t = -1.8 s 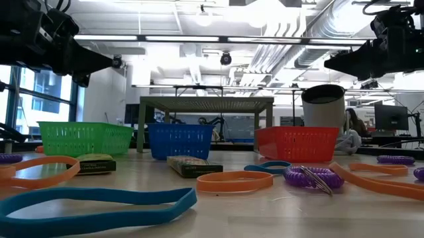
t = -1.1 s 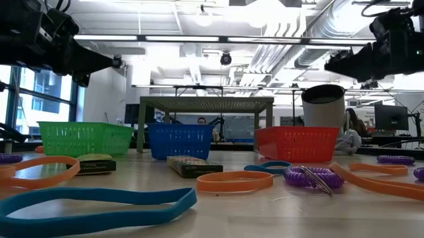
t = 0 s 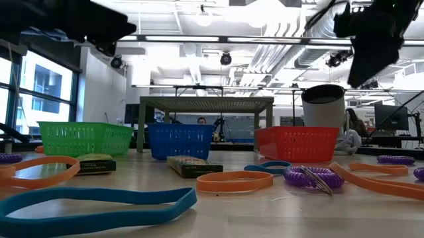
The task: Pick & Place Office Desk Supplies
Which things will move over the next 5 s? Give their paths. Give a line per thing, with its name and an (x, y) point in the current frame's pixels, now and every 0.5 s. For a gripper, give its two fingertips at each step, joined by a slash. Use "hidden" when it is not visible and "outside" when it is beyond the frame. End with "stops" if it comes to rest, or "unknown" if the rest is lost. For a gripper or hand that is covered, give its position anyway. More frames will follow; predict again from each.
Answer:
purple coil keychain: (396, 160) (396, 160) (396, 160) (395, 160) (393, 160) (400, 148) (408, 133) (350, 95) (295, 89) hidden hidden
robot's left gripper: (137, 24)/(129, 16) (146, 28)/(138, 18) (146, 15)/(139, 2) (146, 14)/(138, 1) (140, 7)/outside (140, 7)/outside (140, 8)/outside (140, 9)/outside (140, 11)/outside (140, 13)/(130, 0) (140, 15)/(130, 2)
robot's right gripper: (350, 86)/(354, 89) (383, 125)/(393, 123) (384, 157)/(390, 150) (391, 170)/(392, 163) (397, 175)/(398, 169) (398, 170)/(398, 170) (422, 133)/(422, 133) (337, 77)/(337, 77) (289, 103)/(289, 103) (282, 136)/(283, 136) (274, 119)/(278, 119)

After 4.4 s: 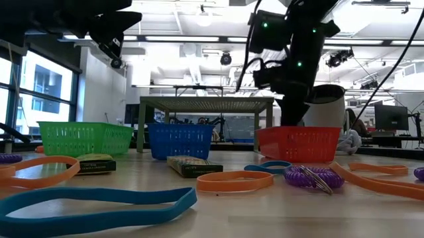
robot's left gripper: (140, 13)/(130, 0) (140, 14)/(130, 1) (139, 17)/(130, 5) (139, 18)/(130, 6) (142, 20)/(133, 9) (145, 22)/(136, 13) (148, 26)/(141, 16) stops
robot's right gripper: (284, 136)/(285, 136) (275, 128)/(280, 127) (311, 75)/(309, 83) (398, 106)/(387, 106) (394, 141)/(384, 138) (397, 165)/(388, 160) (374, 161)/(366, 157) (363, 160)/(355, 156) (363, 160)/(351, 156) (360, 159)/(346, 154) (357, 169)/(344, 164)

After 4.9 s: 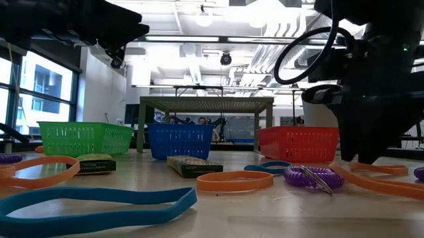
orange rubber band: (378, 169) (373, 165) (368, 162) (363, 158) (315, 113) (267, 67) (219, 22) (217, 24) (215, 27) (212, 27) (207, 26)
robot's left gripper: (148, 26)/(141, 17) (148, 26)/(141, 17) (148, 26)/(141, 17) (148, 26)/(141, 17) (153, 30)/(145, 24) (173, 20)/(168, 13) (182, 23)/(180, 18) (188, 21)/(181, 9) (202, 33)/(199, 21) (204, 27)/(200, 14) (204, 17)/(198, 5)
robot's right gripper: (361, 167)/(347, 162) (364, 182)/(349, 176) (357, 183)/(357, 183) (337, 151)/(337, 151) (277, 72)/(277, 71) (230, 32)/(230, 31) (213, 9)/(213, 9) (213, 11)/(213, 11) (210, 12)/(210, 12) (207, 14)/(207, 14) (207, 16)/(207, 16)

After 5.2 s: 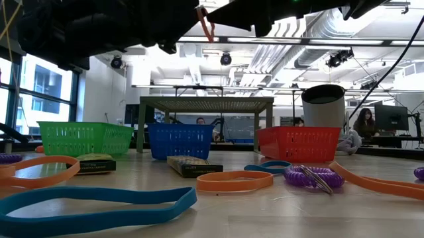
orange rubber band: (206, 24) (207, 25) (206, 28) (200, 56) (193, 89) (187, 114) hidden hidden hidden hidden hidden
robot's left gripper: (204, 11)/(198, 2) (202, 10)/(201, 8) (203, 21)/(203, 21) (203, 43)/(203, 43) (191, 88)/(191, 88) (193, 111)/(193, 111) (192, 110)/(194, 109) (164, 96)/(155, 96) (118, 96)/(98, 97) (105, 95)/(83, 93) (114, 92)/(73, 86)
robot's right gripper: (207, 17)/(207, 17) (207, 22)/(207, 22) (206, 19)/(206, 19) (210, 14)/(215, 15) (226, 1)/(233, 4) (229, 10)/(235, 11) (228, 9)/(233, 10) (230, 16)/(234, 16) (230, 15)/(234, 16) (228, 10)/(232, 15) (228, 9)/(231, 16)

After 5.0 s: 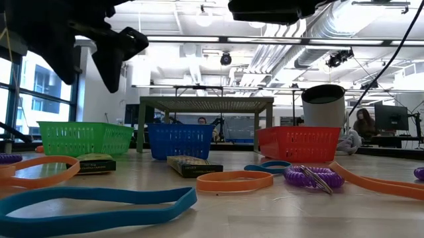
green and yellow crayon box: (93, 164) (93, 164) (93, 164) (93, 164) (93, 164) (87, 157) (102, 163) (102, 163) (98, 158) (89, 148) (86, 114)
robot's left gripper: (114, 92)/(73, 86) (120, 94)/(74, 91) (114, 128)/(65, 133) (116, 151)/(66, 155) (117, 148)/(64, 151) (119, 158)/(71, 162) (114, 166)/(65, 170) (114, 166)/(78, 170) (113, 164)/(86, 168) (107, 144)/(86, 151) (83, 116)/(70, 119)
robot's right gripper: (228, 9)/(231, 16) (229, 13)/(232, 19) (230, 8)/(230, 17) (231, 10)/(231, 19) outside/(231, 10) outside/(231, 8) stops

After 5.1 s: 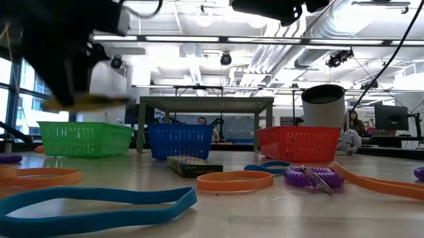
green and yellow crayon box: (86, 103) (81, 74) (93, 87) (95, 104) (91, 115) (95, 116) (94, 117) (93, 119) hidden hidden hidden
robot's left gripper: (86, 104)/(75, 104) (70, 77)/(75, 76) (84, 87)/(91, 89) (86, 103)/(92, 106) (82, 114)/(88, 118) (88, 114)/(95, 118) (84, 113)/(91, 118) (86, 119)/(94, 123) (87, 117)/(98, 124) (67, 91)/(75, 93) (60, 93)/(72, 97)
robot's right gripper: outside/(232, 6) outside/(232, 6) outside/(232, 6) outside/(232, 7) outside/(232, 7) outside outside outside outside outside outside

